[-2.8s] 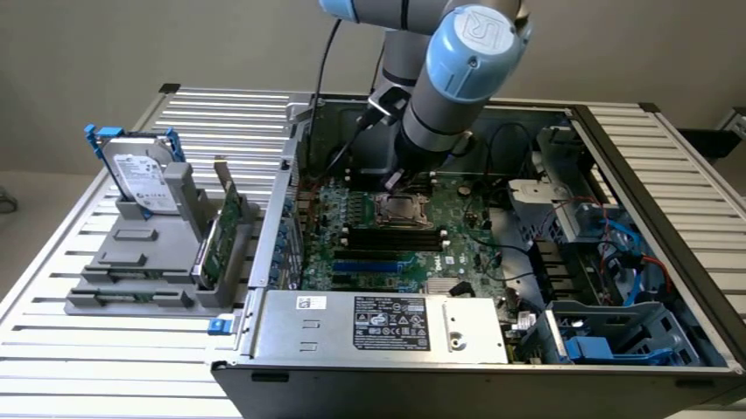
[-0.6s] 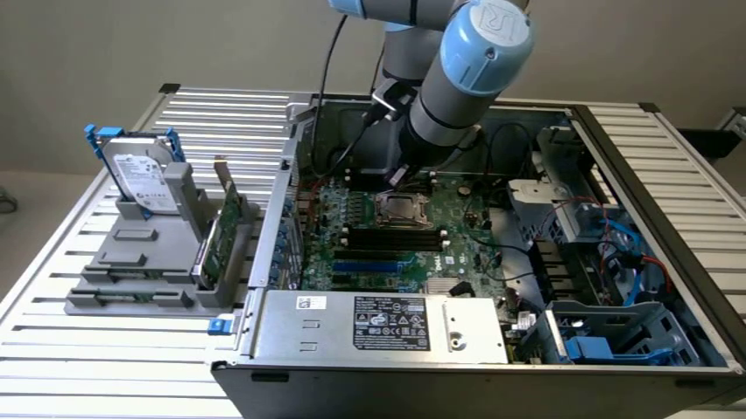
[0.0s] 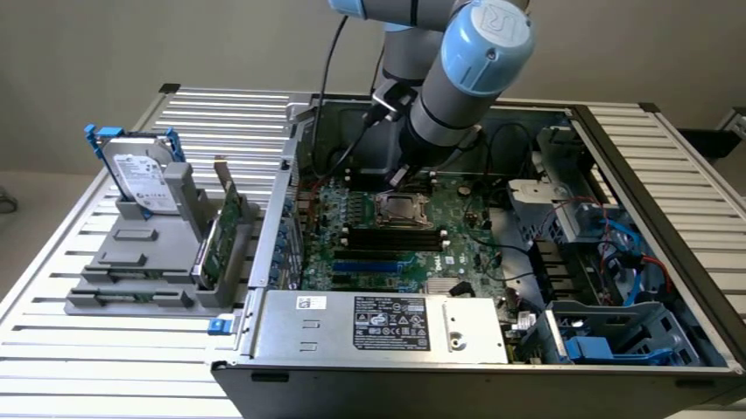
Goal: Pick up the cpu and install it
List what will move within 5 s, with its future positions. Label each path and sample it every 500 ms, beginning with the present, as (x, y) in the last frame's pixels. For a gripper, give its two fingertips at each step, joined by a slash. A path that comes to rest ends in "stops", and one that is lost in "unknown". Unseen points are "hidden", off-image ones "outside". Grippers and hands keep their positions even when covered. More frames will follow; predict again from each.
gripper: (402, 181)/(402, 181) (402, 182)/(402, 182) (402, 182)/(402, 183) (403, 183)/(402, 183) (403, 183)/(403, 183) (402, 183)/(402, 183) (400, 183)/(400, 183) (398, 182)/(398, 182) (396, 177)/(396, 178) (393, 170)/(393, 170) (386, 169)/(386, 169)

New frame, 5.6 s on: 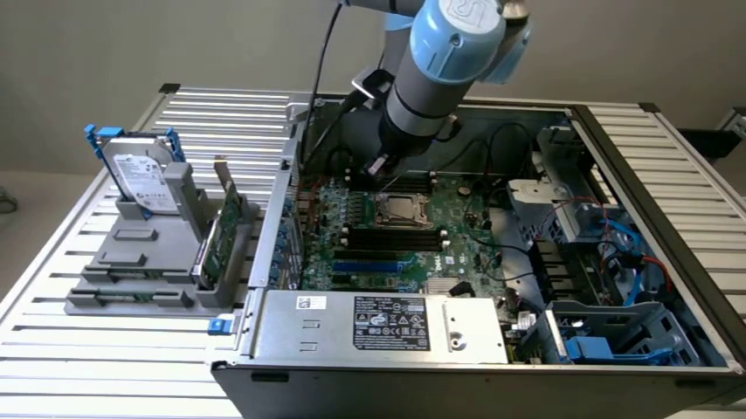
gripper: (386, 171)/(386, 171) (388, 174)/(387, 174) (388, 180)/(388, 180) (390, 182)/(389, 182) (391, 181)/(391, 181) (393, 181)/(393, 181) (396, 182)/(396, 182) (398, 183)/(398, 183) stops

